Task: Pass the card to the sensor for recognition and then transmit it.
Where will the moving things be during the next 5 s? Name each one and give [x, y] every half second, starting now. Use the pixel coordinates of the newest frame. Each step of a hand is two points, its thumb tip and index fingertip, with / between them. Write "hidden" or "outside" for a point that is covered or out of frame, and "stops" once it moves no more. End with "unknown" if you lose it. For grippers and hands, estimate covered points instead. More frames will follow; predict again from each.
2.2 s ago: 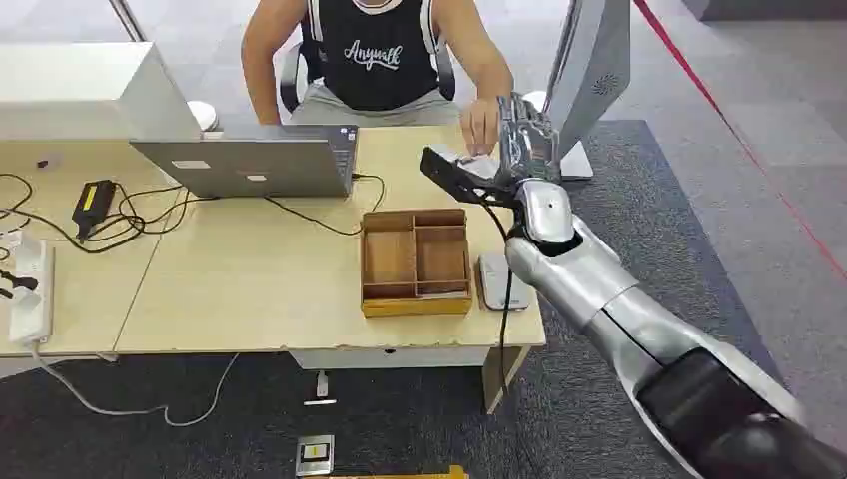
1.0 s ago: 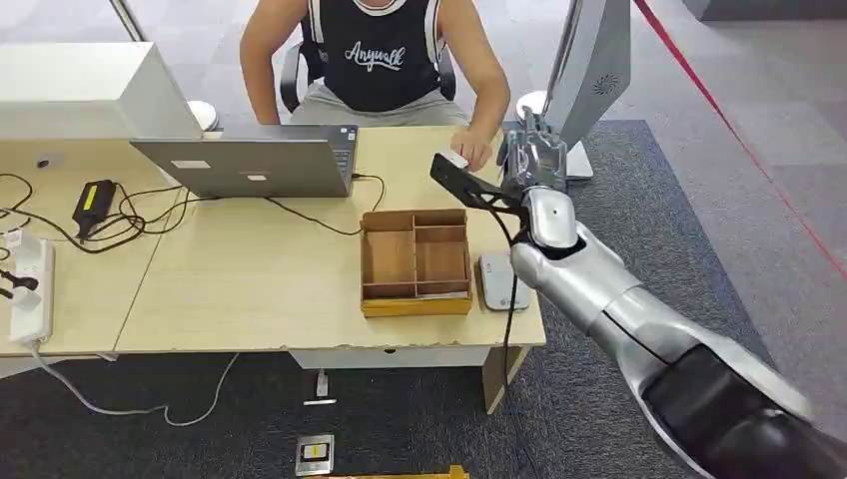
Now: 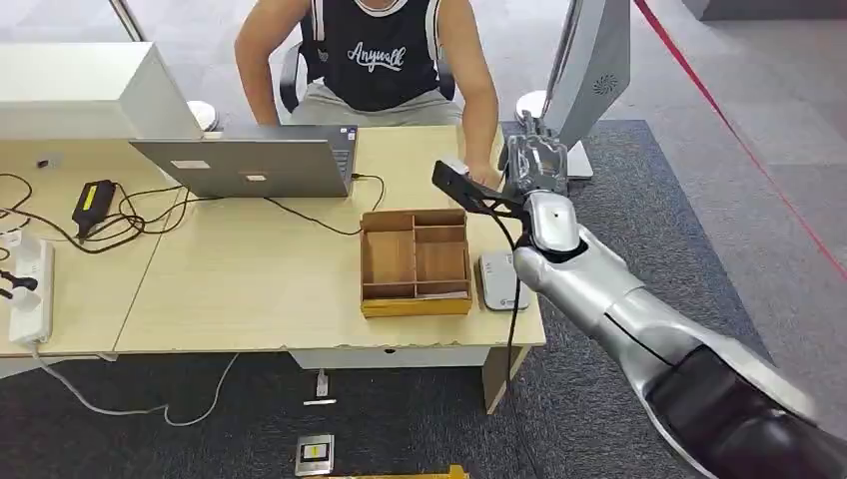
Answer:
robot hand: [503, 165]/[511, 144] [537, 220]/[545, 200] [535, 239]/[544, 219] [524, 252]/[534, 233] [512, 262]/[522, 245] [507, 266]/[515, 251] [506, 267]/[513, 251] [509, 240]/[517, 222] [514, 205]/[522, 186] [518, 171]/[527, 150] [474, 158]/[484, 136]
human hand on the right: [463, 189]/[472, 197] [461, 197]/[470, 202] [462, 198]/[471, 202] [462, 198]/[471, 202] [462, 198]/[471, 202] [462, 198]/[471, 202] [462, 198]/[471, 202] [462, 198]/[472, 202] [463, 198]/[472, 202] [463, 198]/[472, 202] [451, 168]/[460, 180]

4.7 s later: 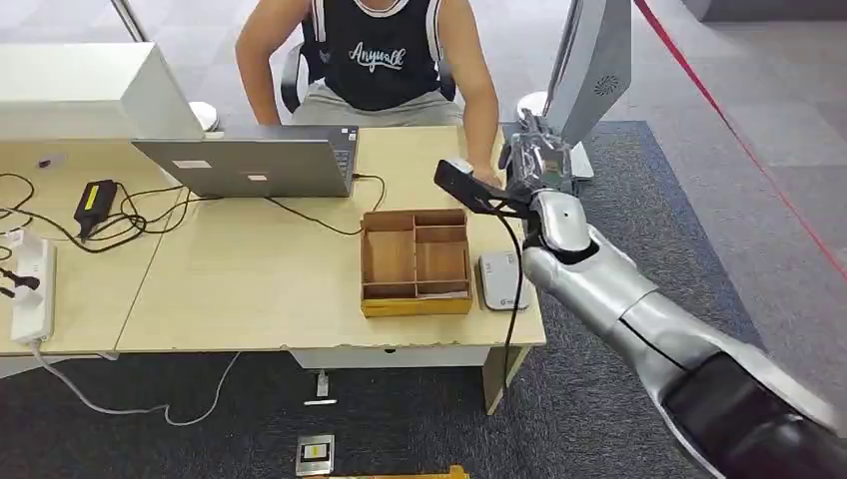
white ID card: hidden hidden hidden hidden [441, 179] [447, 176] [453, 173] [459, 171] stops
robot hand: [503, 160]/[512, 139] [454, 156]/[464, 134] [434, 155]/[442, 132] [436, 163]/[445, 137] [438, 171]/[447, 142] [427, 200]/[433, 151] [415, 230]/[419, 160] [404, 259]/[405, 169] [411, 264]/[407, 171] [402, 299]/[398, 210] [394, 333]/[389, 254]
human hand on the right: [463, 196]/[472, 201] [443, 150]/[451, 167] [423, 159]/[438, 161] [428, 164]/[440, 169] [433, 169]/[442, 176] [442, 170]/[450, 176] [451, 170]/[459, 176] [461, 171]/[467, 176] [469, 178]/[477, 185] stops

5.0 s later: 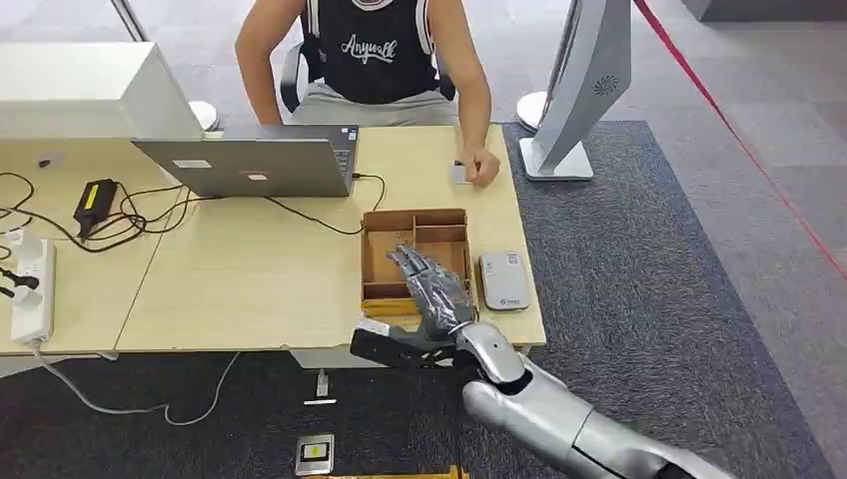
robot hand: [394, 333]/[389, 254] [420, 323]/[414, 250] [433, 320]/[428, 248] [437, 322]/[431, 250] [426, 323]/[422, 251] [427, 324]/[425, 253] [433, 318]/[430, 254] [438, 302]/[436, 268] [439, 294]/[438, 275] [440, 293]/[440, 276] [442, 280]/[442, 262]

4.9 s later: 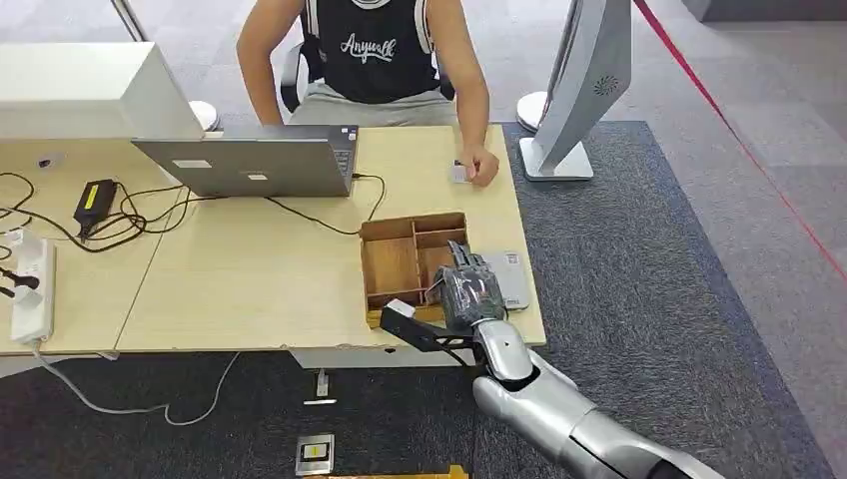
brown card: [443, 283] hidden hidden hidden hidden [425, 150] [429, 153] [427, 170] [414, 198] [420, 202] [421, 200]
robot hand: [441, 290]/[441, 273] [446, 238]/[449, 220] [451, 187]/[458, 168] [450, 154]/[459, 134] [439, 150]/[447, 127] [428, 145]/[436, 120] [426, 150]/[435, 116] [434, 164]/[444, 110] [457, 165]/[471, 88] [559, 185]/[582, 106] [684, 226]/[733, 152]
human hand on the right: [470, 177]/[478, 184] [469, 175]/[478, 182] [469, 173]/[478, 180] [461, 167]/[470, 175] [441, 154]/[450, 167] [422, 141]/[430, 158] [419, 141]/[428, 157] [424, 157]/[434, 169] [430, 190]/[439, 201] [439, 200]/[447, 212] [439, 199]/[451, 212]

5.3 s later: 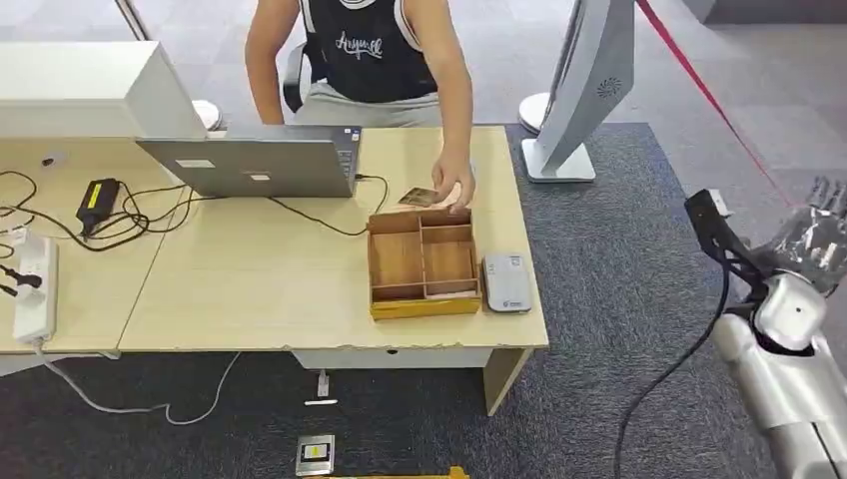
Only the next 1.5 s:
brown card: [420, 197] [438, 195] [457, 192] [475, 189]
human hand on the right: [437, 198]/[454, 210] [449, 194]/[463, 205] [461, 189]/[472, 199] [474, 184]/[480, 193]

